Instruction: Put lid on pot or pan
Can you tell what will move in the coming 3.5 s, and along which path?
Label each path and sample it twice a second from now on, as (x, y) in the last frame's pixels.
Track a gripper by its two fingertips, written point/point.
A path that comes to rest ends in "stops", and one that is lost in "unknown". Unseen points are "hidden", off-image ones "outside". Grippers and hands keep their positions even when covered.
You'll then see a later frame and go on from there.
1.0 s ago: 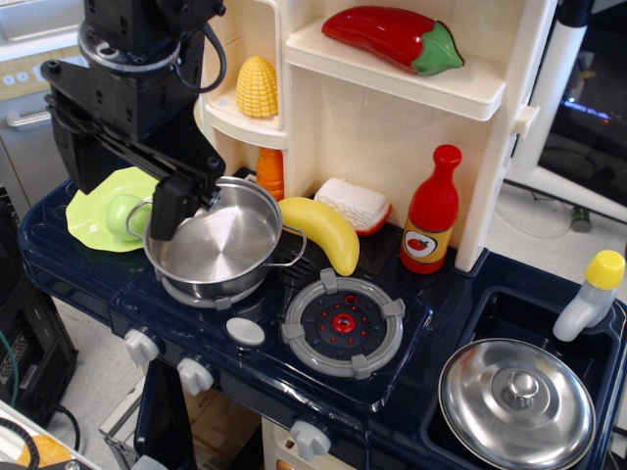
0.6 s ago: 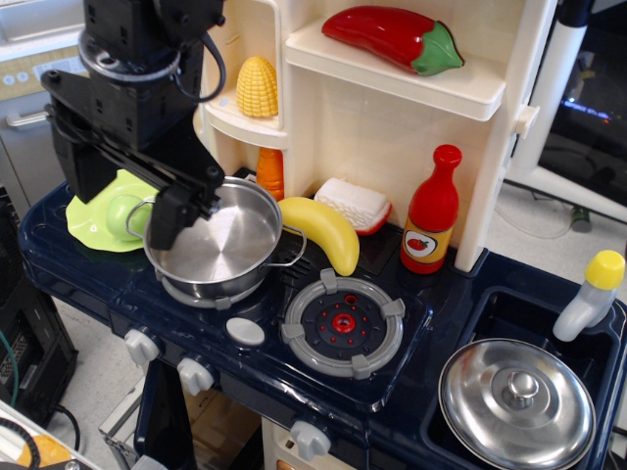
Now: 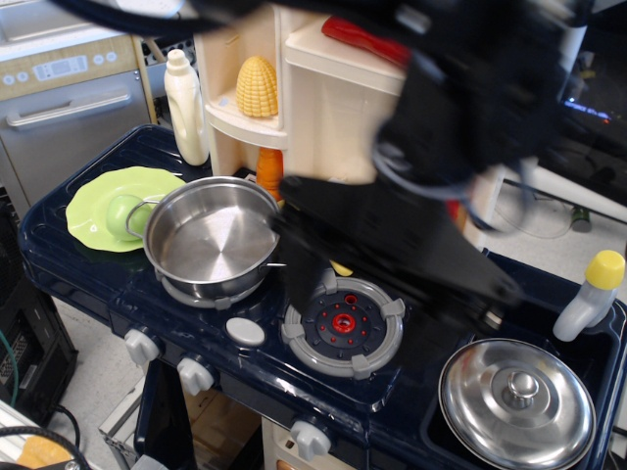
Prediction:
round steel lid with knob: (516, 404) (516, 404) (516, 404) (505, 394) (485, 377) (409, 330) (295, 264) (204, 211)
black robot gripper: (298, 307)/(412, 378) (503, 379)/(609, 438) (491, 374)/(578, 424) (481, 366)/(545, 404) (473, 356)/(511, 379) (401, 314)/(427, 328) (287, 249)/(310, 259) (196, 197)/(217, 205)

